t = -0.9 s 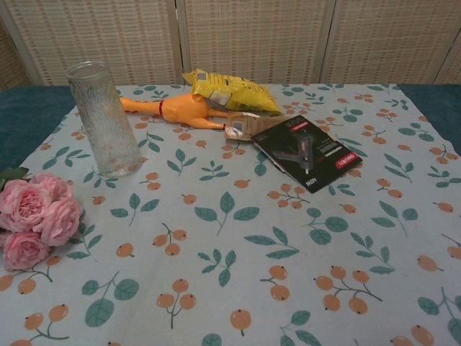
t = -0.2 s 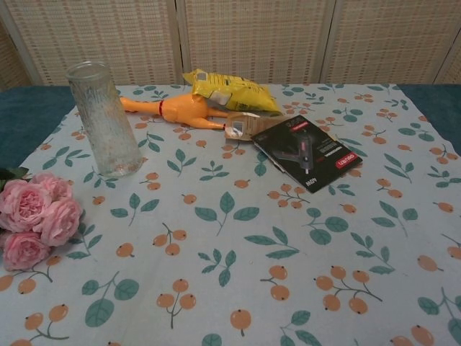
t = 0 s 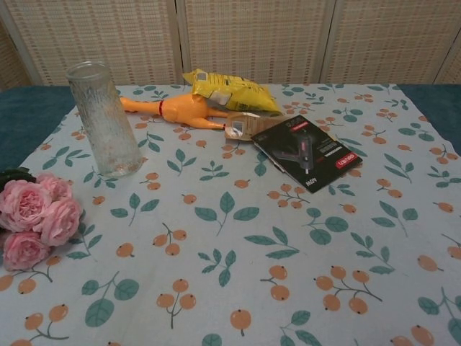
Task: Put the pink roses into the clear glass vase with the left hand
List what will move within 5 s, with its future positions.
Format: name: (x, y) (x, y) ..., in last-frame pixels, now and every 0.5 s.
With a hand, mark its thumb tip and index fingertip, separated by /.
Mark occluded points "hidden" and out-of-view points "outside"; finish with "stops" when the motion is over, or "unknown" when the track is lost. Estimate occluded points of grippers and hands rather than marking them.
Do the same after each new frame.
pink rose bouquet: (35, 218) (36, 218) (34, 190) hidden hidden (67, 22) (75, 28) (81, 31) (87, 40) (56, 40) (76, 43)
black robot hand: (1, 229)/(33, 178) (3, 231)/(37, 180) outside outside outside outside outside (81, 25)/(89, 19) (87, 68)/(98, 60) (69, 78)/(84, 66) (80, 79)/(94, 67)

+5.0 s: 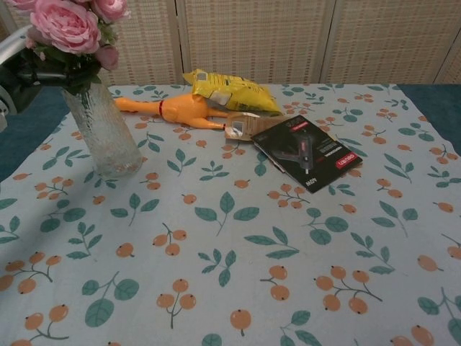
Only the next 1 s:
pink rose bouquet: (75, 43) (86, 39) (86, 39)
black robot hand: (81, 79)/(95, 68) (76, 72)/(83, 52) (30, 118)/(38, 64)

